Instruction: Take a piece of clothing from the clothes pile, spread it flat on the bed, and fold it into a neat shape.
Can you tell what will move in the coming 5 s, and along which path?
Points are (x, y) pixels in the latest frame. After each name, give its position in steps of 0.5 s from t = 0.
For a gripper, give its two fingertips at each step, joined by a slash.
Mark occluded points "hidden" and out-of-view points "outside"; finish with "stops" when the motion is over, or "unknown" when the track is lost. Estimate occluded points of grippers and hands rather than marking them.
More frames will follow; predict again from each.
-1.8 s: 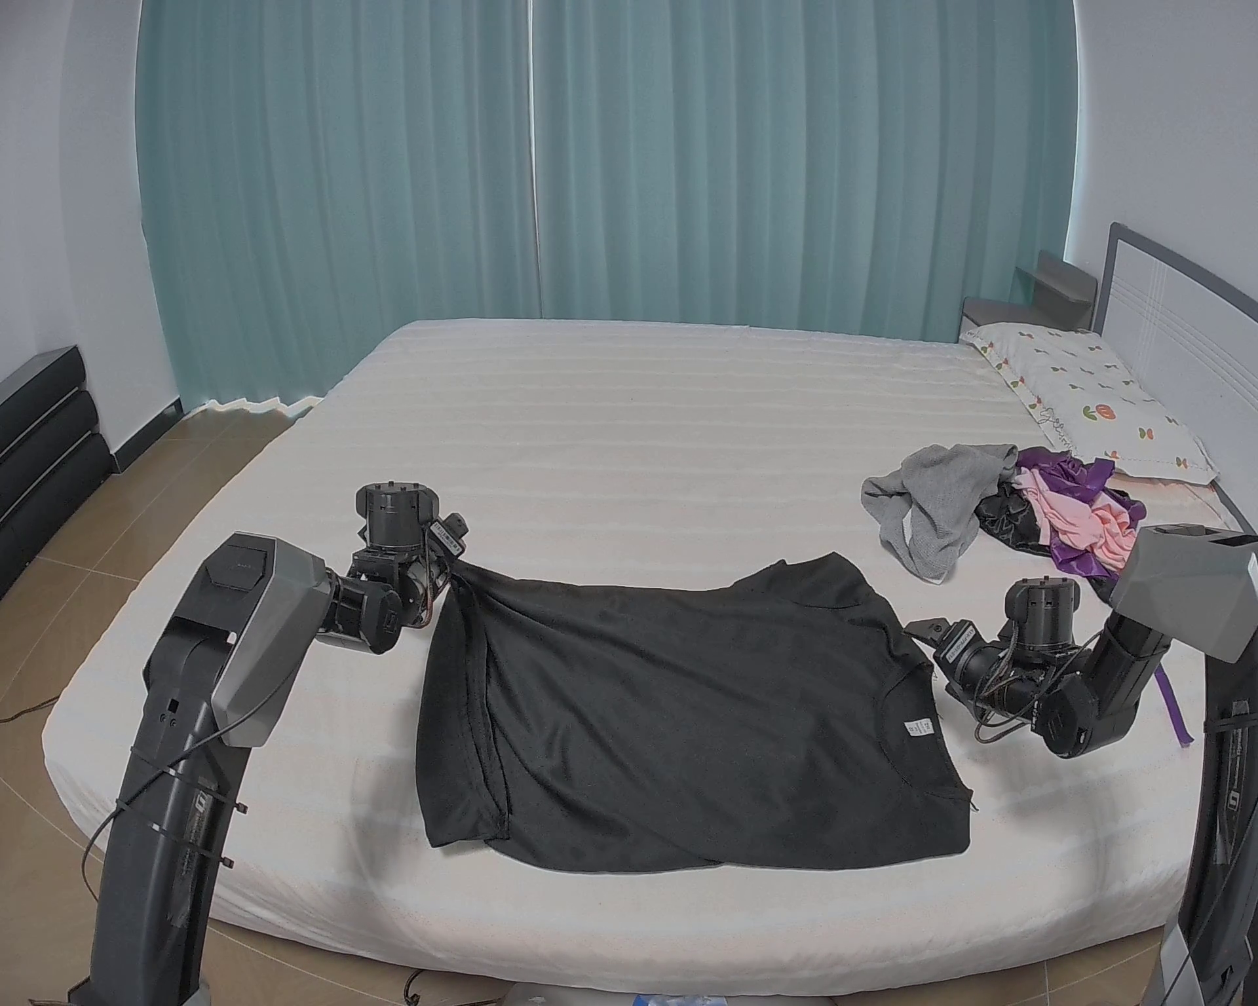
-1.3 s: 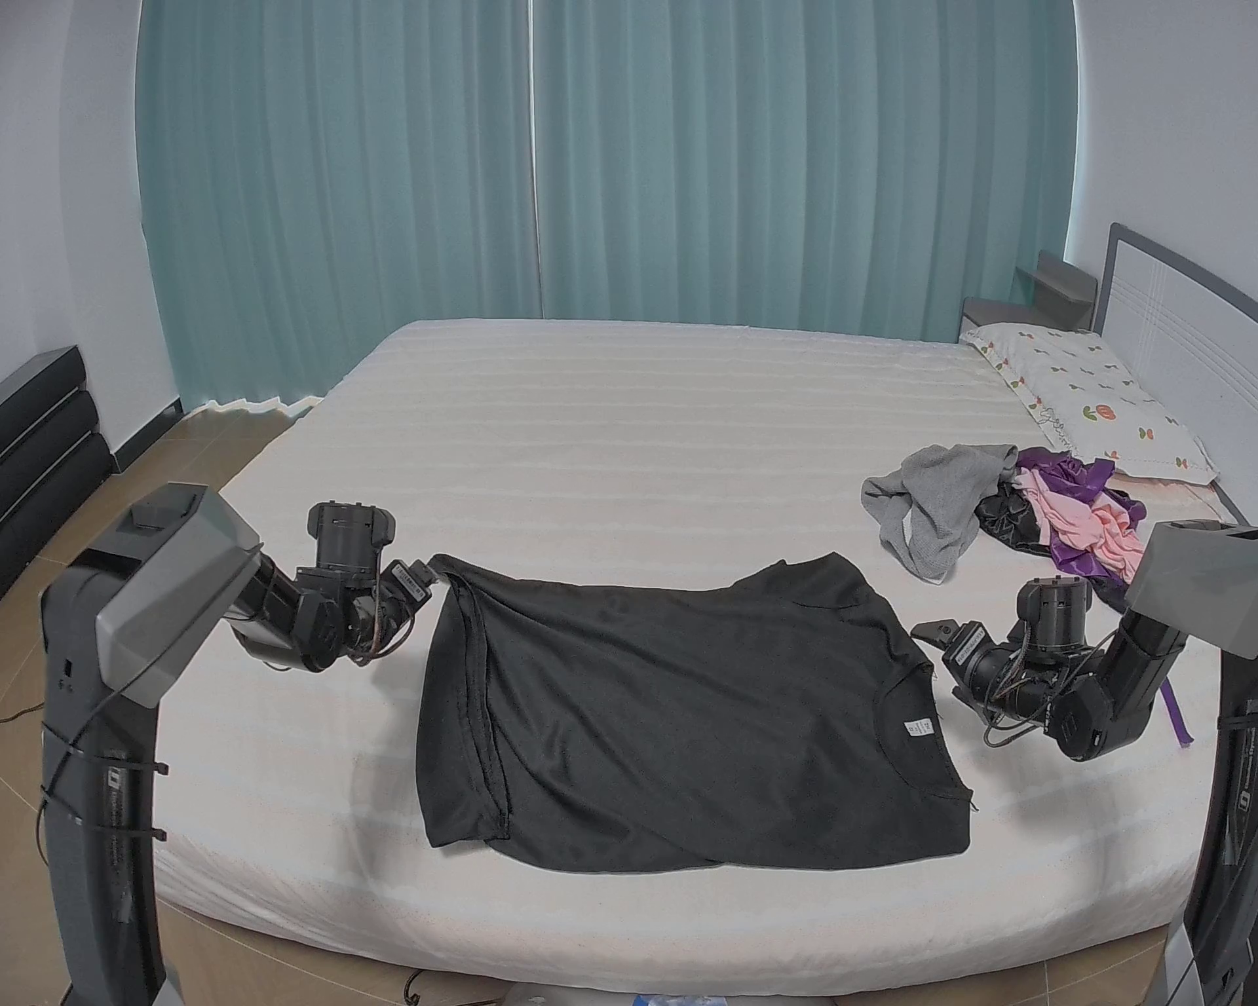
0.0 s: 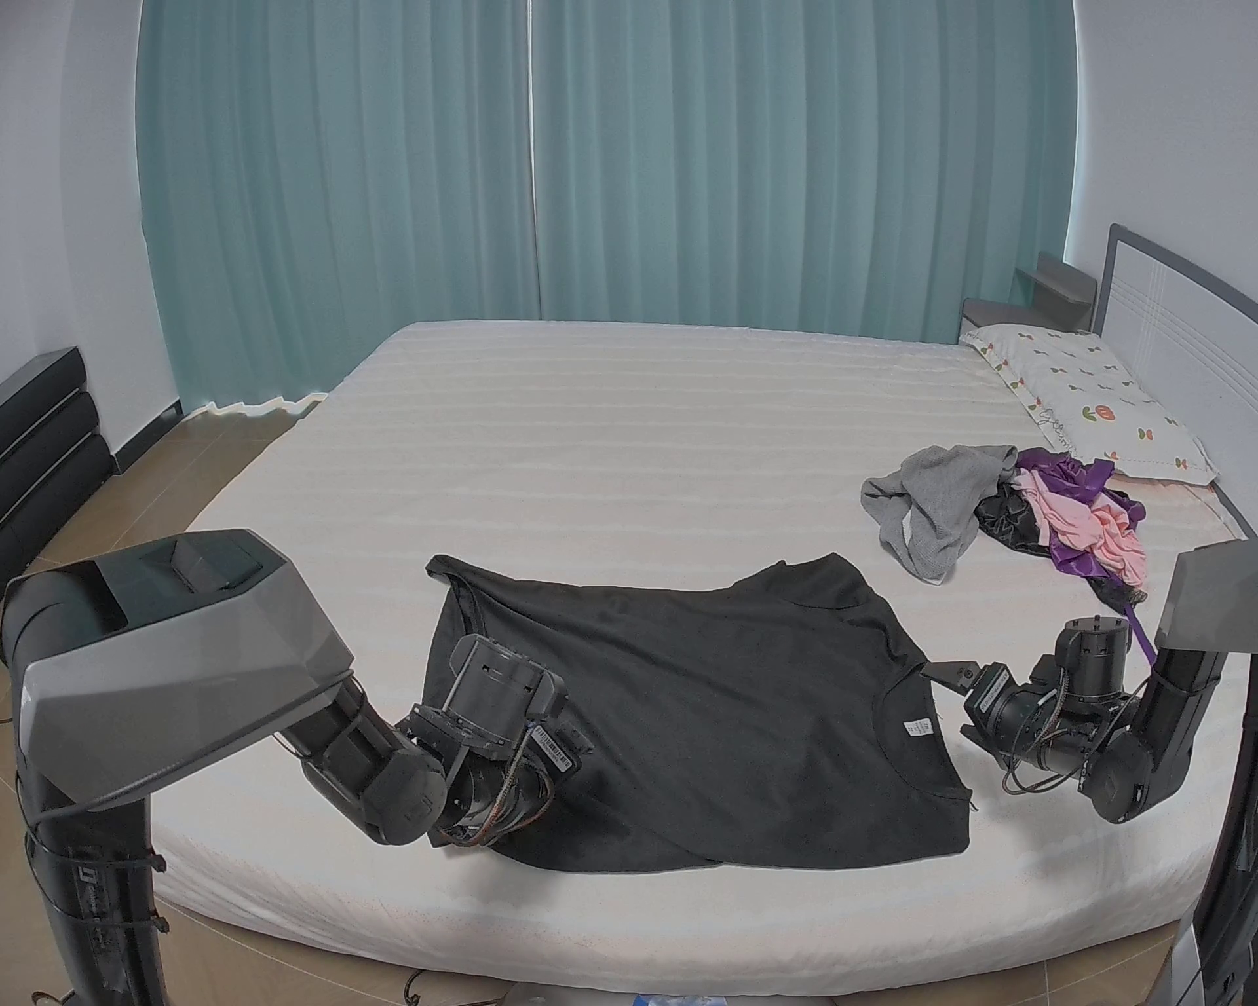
black T-shirt: (680, 721) (677, 721) (675, 721) (672, 721) (671, 721) (671, 721) (669, 721) (664, 722) (659, 724) stops
robot's left gripper: (511, 811)/(584, 749) (436, 813)/(502, 747) (339, 818)/(398, 751) (343, 813)/(402, 750) (348, 816)/(425, 783) (356, 817)/(429, 797) (359, 828)/(364, 826) (345, 840)/(349, 838) (327, 858)/(331, 856) (314, 874)/(318, 871) (318, 881)/(322, 879)
robot's right gripper: (926, 675)/(964, 731) (927, 676)/(964, 732) (927, 676)/(964, 732) (927, 676)/(965, 732) (928, 675)/(965, 731) (927, 676)/(965, 732) (925, 678)/(963, 733) (924, 683)/(962, 738) (927, 681)/(965, 735) (946, 721)/(992, 764) (928, 670)/(974, 713)

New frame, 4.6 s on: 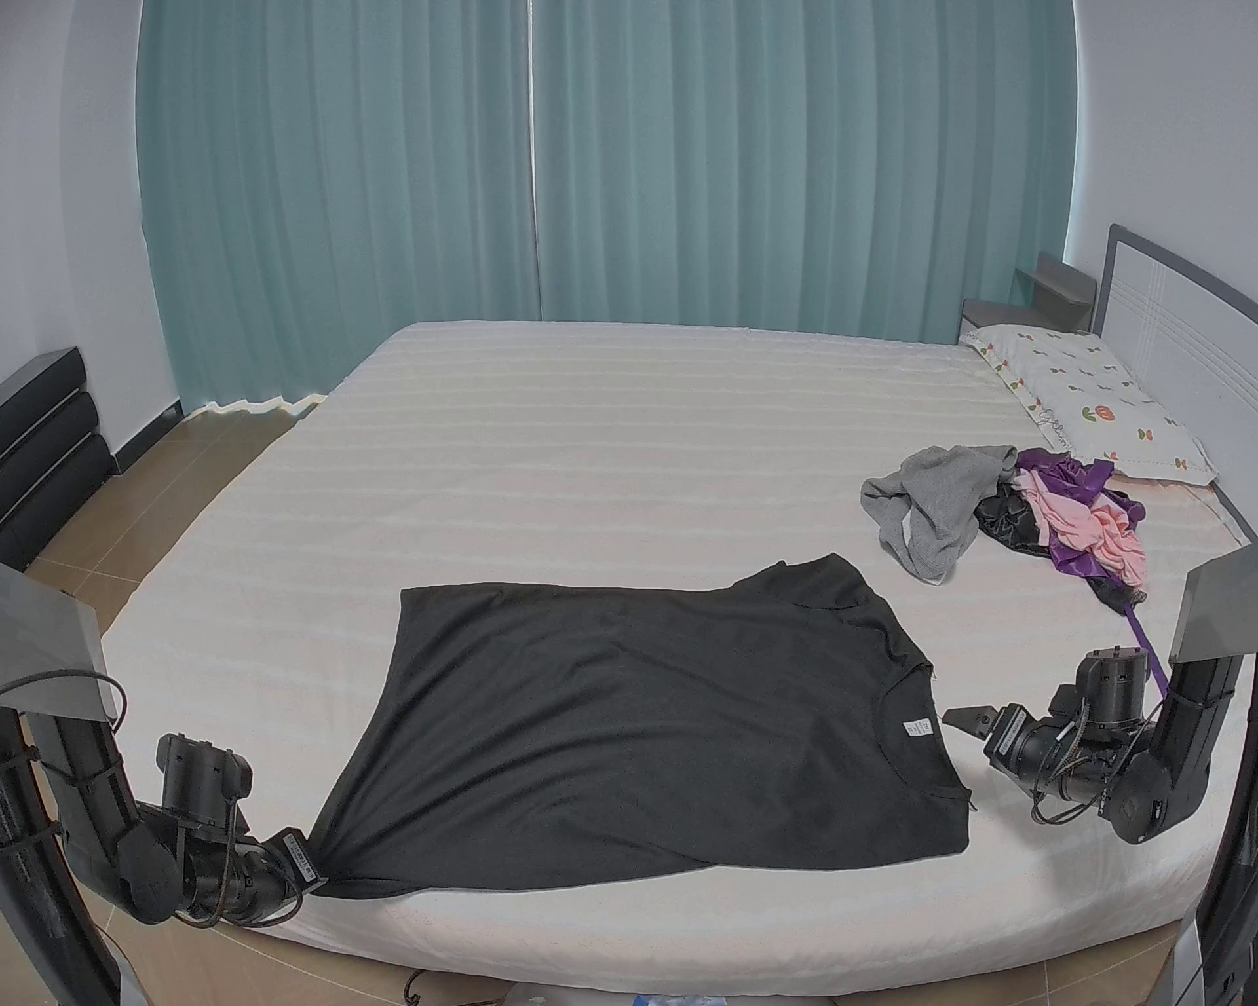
robot's left gripper: (315, 880)/(319, 878) (318, 878)/(322, 875) (323, 865)/(327, 862) (325, 869)/(329, 866) (326, 871)/(330, 868) (327, 870)/(331, 867) (301, 887)/(360, 841) (293, 800)/(346, 741) (326, 640)/(375, 578) (386, 600)/(433, 545) (403, 618)/(449, 567)
robot's right gripper: (946, 720)/(993, 764) (919, 647)/(965, 691) (860, 587)/(910, 625) (850, 602)/(872, 616) (879, 579)/(882, 581) (888, 568)/(892, 571) (869, 562)/(915, 603) (892, 567)/(936, 612) (899, 583)/(943, 629) (894, 621)/(939, 666) (889, 621)/(930, 671)

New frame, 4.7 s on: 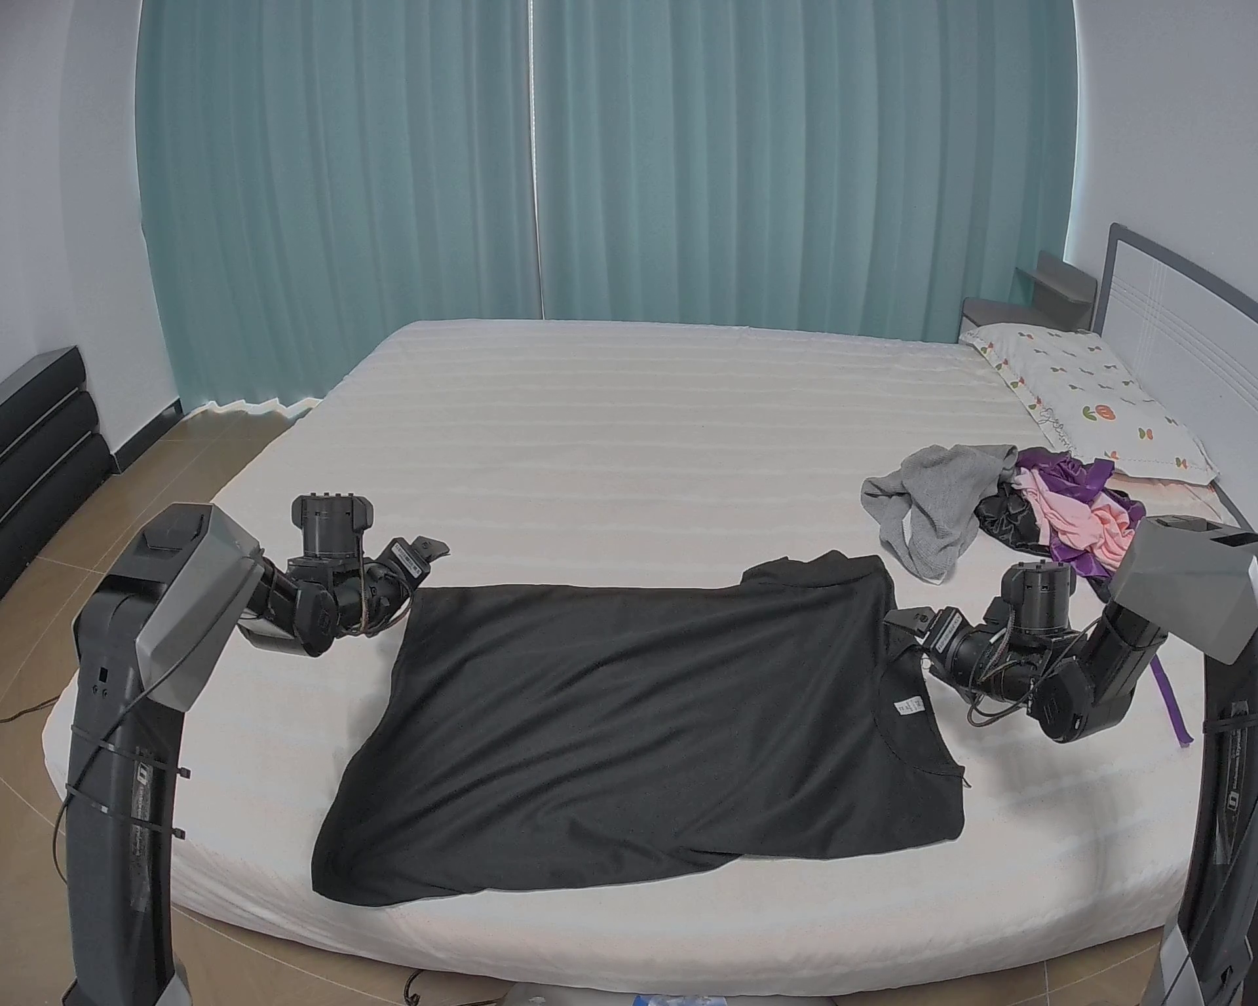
black T-shirt: (653, 725) (653, 725) (650, 722) (644, 716) stops
robot's left gripper: (397, 606)/(444, 553) (404, 615)/(450, 565) (422, 585)/(426, 581) (405, 541)/(407, 539) (401, 539)/(403, 536) (397, 545)/(399, 542) (394, 557)/(397, 555) (390, 548)/(393, 546) (394, 555)/(398, 550) (365, 603)/(410, 551) (332, 652)/(379, 590)
robot's right gripper: (890, 623)/(933, 672) (888, 616)/(929, 666) (887, 621)/(928, 672) (889, 624)/(929, 674) (887, 624)/(928, 672) (875, 599)/(921, 639) (869, 603)/(893, 622) (904, 569)/(906, 572) (902, 580)/(905, 583) (896, 572)/(938, 615) (937, 601)/(976, 654)

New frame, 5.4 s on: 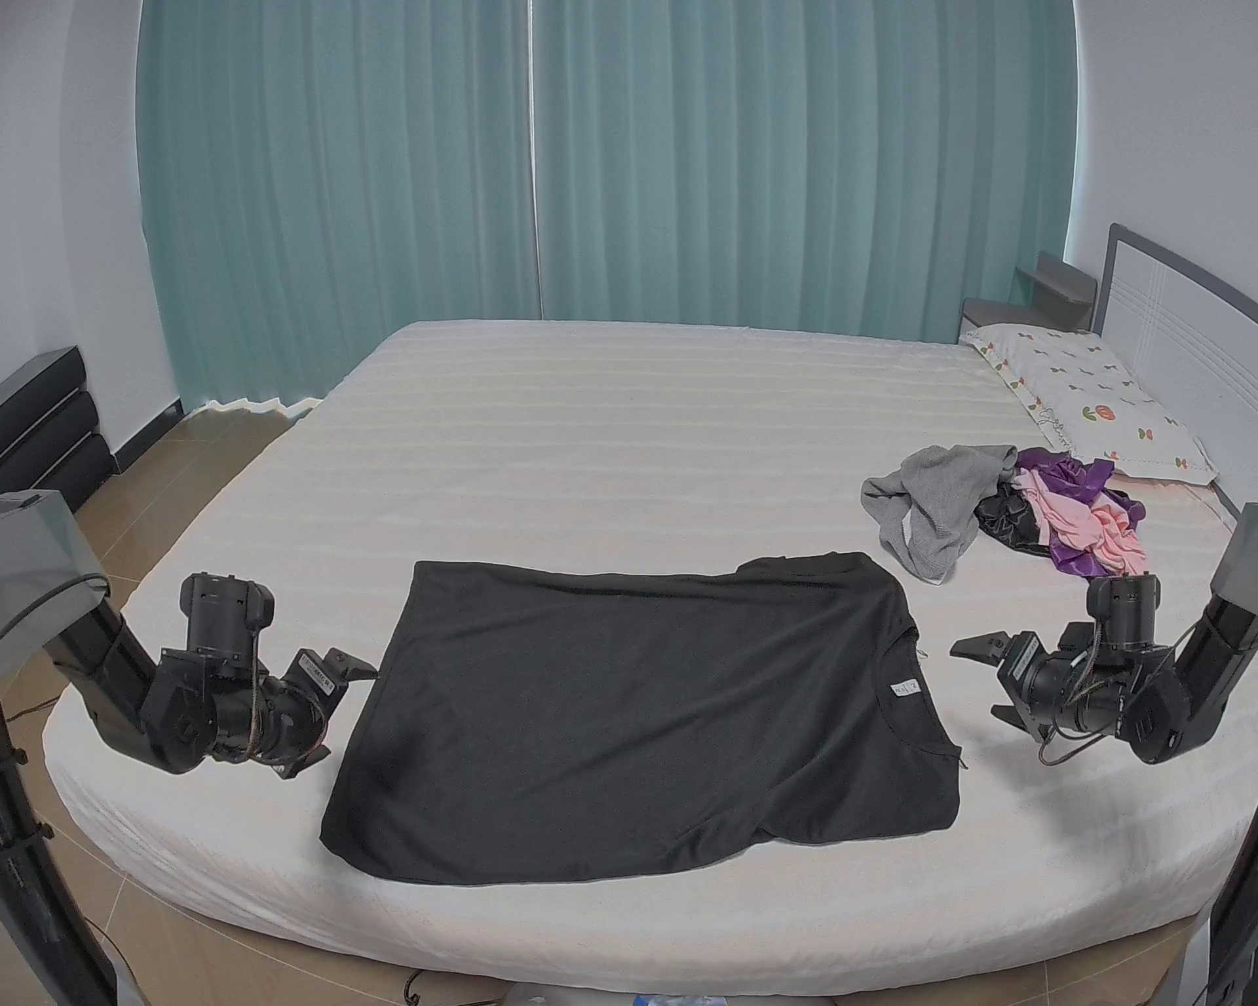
black T-shirt: (639, 709) (639, 690) (637, 672) (637, 671) (637, 671) (637, 670) (635, 669) (632, 663) (627, 655) (620, 650) (617, 649)
robot's left gripper: (325, 749)/(371, 676) (319, 825)/(364, 752) (318, 807)/(361, 738) (338, 808)/(370, 774) (340, 821)/(343, 818) (330, 811)/(333, 808) (328, 806)/(331, 803) (329, 792)/(331, 789) stops
robot's right gripper: (954, 654)/(994, 712) (957, 687)/(997, 744) (947, 702)/(989, 756) (942, 706)/(984, 760) (943, 704)/(984, 757) (932, 720)/(975, 770) (909, 743)/(939, 765) (921, 714)/(924, 717) (911, 634)/(914, 637) (878, 582)/(881, 585) (846, 582)/(853, 590)

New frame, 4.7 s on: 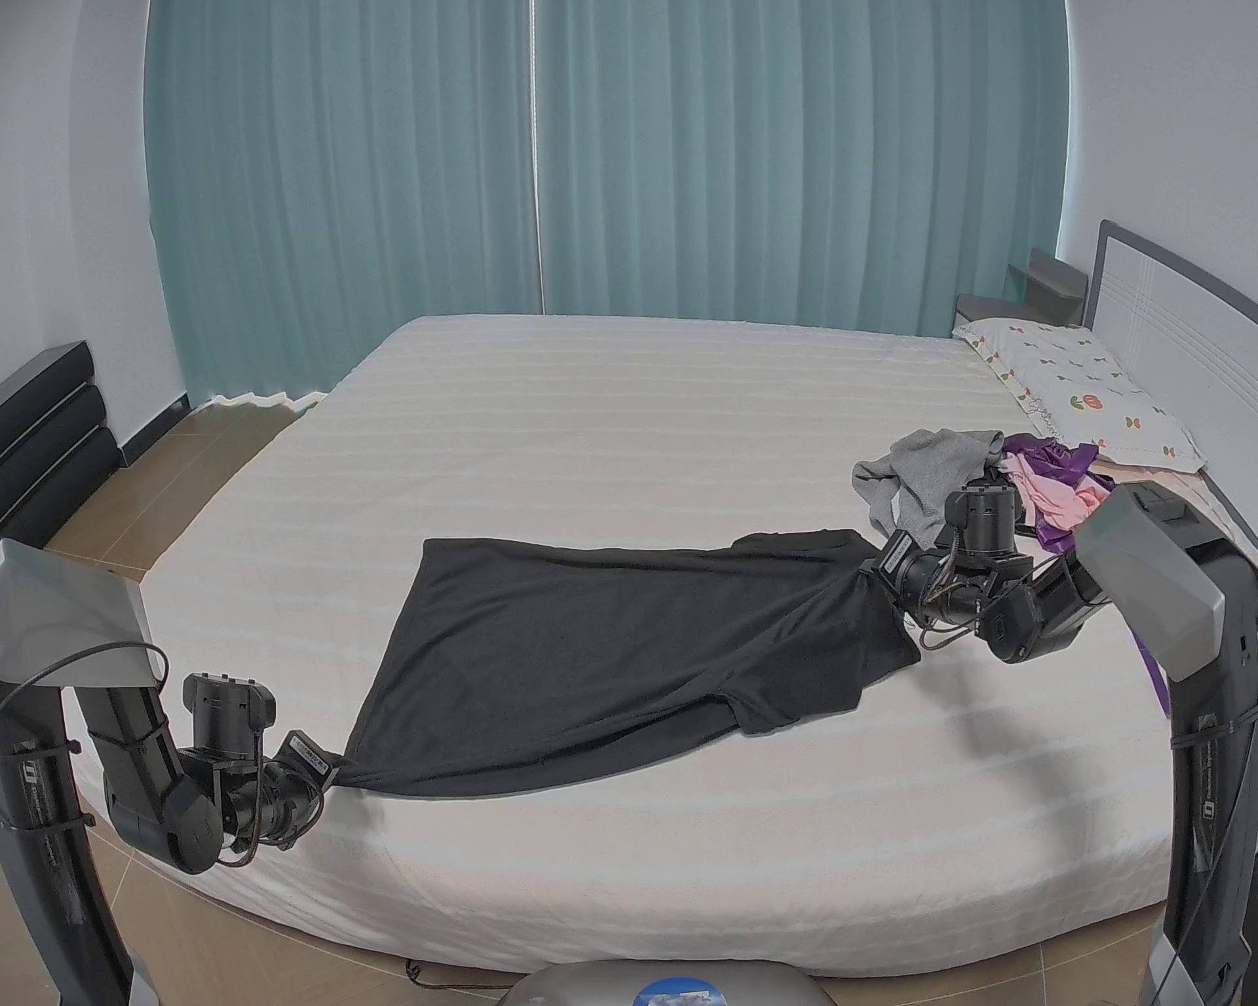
black T-shirt: (617, 648) (616, 649) (616, 650) (615, 650) (615, 650) (615, 650) (616, 650) (623, 654) (638, 664) (653, 676) (658, 700)
robot's left gripper: (328, 782)/(331, 778) (330, 783)/(332, 780) (329, 785)/(332, 781) (329, 785)/(332, 781) (330, 785)/(332, 781) (330, 784)/(332, 781) (330, 783)/(332, 780) (329, 783)/(331, 780) (325, 778)/(327, 774) (320, 794)/(323, 791) (319, 837)/(323, 834)
robot's right gripper: (865, 574)/(867, 577) (838, 562)/(873, 604) (848, 613)/(891, 654) (835, 671)/(881, 694) (815, 678)/(861, 699) (807, 676)/(852, 696) (825, 694)/(834, 698) (856, 703)/(859, 704) (925, 711)/(928, 713) (998, 743)/(1000, 745) (1017, 795)/(1019, 796)

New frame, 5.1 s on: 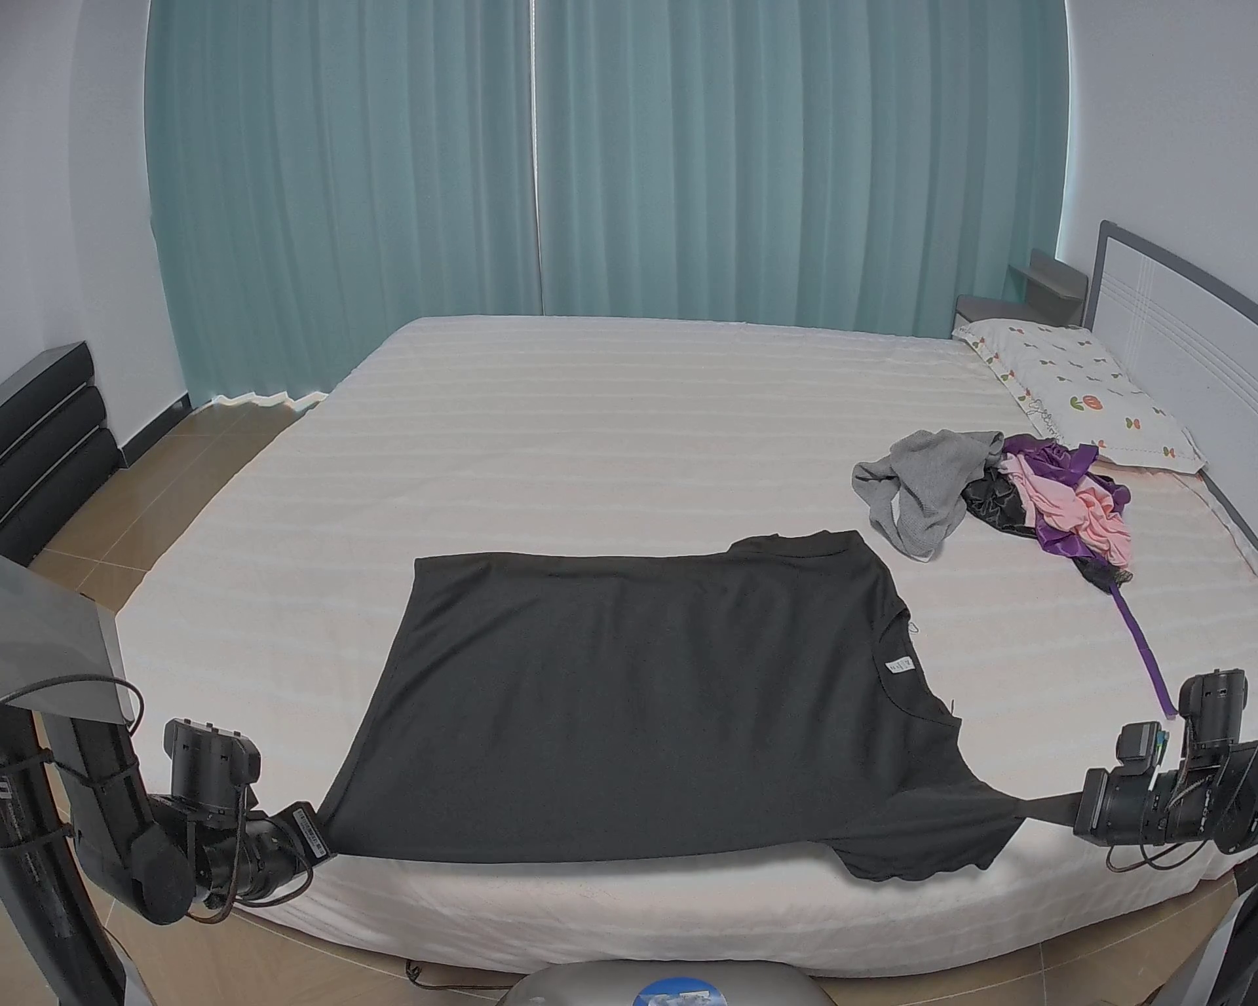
black T-shirt: (658, 705) (662, 722) (664, 731) (664, 731) (666, 731) (674, 737) (676, 742) (676, 743) (675, 743) (676, 743) (686, 747)
robot's left gripper: (319, 844)/(323, 842) (333, 871)/(337, 869) (341, 882)/(345, 880) (341, 881)/(345, 880) (342, 883)/(346, 881) (345, 872)/(349, 870) (341, 866)/(345, 864) (309, 880)/(378, 849) (289, 831)/(352, 789) (283, 805)/(332, 747) (289, 803)/(335, 745)
robot's right gripper: (1018, 810)/(1020, 811) (1008, 870)/(1012, 870) (963, 836)/(1009, 847) (919, 790)/(970, 799) (943, 821)/(946, 822) (979, 841)/(982, 841) (977, 869)/(981, 869) (946, 858)/(1002, 854) (959, 788)/(1007, 804) (969, 751)/(1013, 777) (970, 745)/(1014, 771)

